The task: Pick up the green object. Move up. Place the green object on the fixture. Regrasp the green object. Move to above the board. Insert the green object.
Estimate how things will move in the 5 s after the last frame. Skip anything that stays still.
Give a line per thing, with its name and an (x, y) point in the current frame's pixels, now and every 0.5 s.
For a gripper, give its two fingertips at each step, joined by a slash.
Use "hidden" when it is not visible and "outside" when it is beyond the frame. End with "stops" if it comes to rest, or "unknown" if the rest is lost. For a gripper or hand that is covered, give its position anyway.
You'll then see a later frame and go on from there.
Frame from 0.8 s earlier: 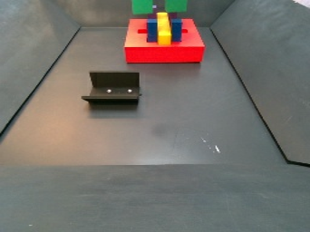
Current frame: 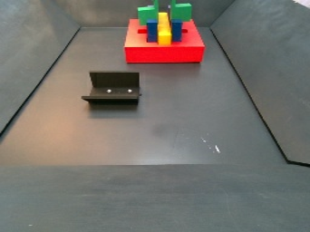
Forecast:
green arch-shaped block: (164, 8) (161, 8) (160, 8) (161, 11) (163, 13) stops
gripper: outside outside outside outside (156, 6)/(168, 5) stops

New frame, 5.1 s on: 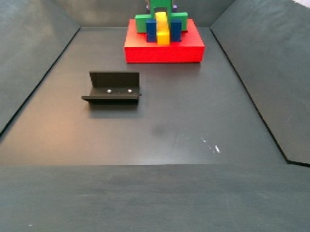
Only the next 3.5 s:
green arch-shaped block: (161, 14) (161, 14) (162, 13) (162, 13) (162, 15) (162, 16) (162, 18) (162, 21)
gripper: (153, 6)/(165, 6) (153, 7)/(165, 7) (153, 7)/(165, 6) (154, 6)/(166, 6) (154, 8)/(166, 7) (155, 9)/(167, 9) (153, 11)/(165, 10) (154, 20)/(166, 19)

